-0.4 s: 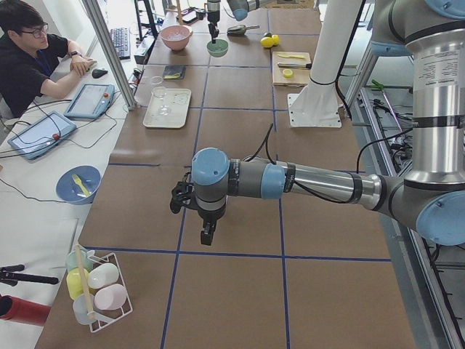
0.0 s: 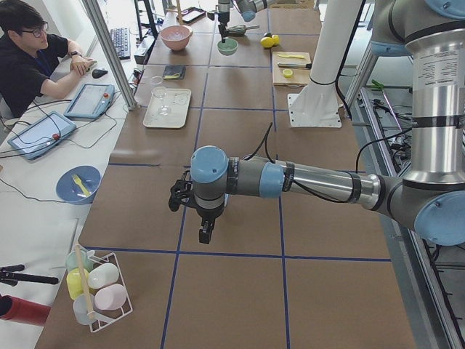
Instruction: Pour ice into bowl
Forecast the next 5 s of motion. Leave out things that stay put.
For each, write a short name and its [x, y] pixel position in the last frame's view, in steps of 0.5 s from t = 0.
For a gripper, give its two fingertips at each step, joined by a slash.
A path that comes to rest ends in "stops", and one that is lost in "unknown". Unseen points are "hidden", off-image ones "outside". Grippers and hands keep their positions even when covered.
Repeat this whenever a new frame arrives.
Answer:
robot's right gripper: [223, 44]/[223, 44] [227, 45]/[227, 44] [227, 44]/[224, 41] [221, 25]/[218, 20] [223, 8]/[222, 2] [228, 8]/[226, 2] [229, 9]/[227, 4] [232, 12]/[230, 7] stops

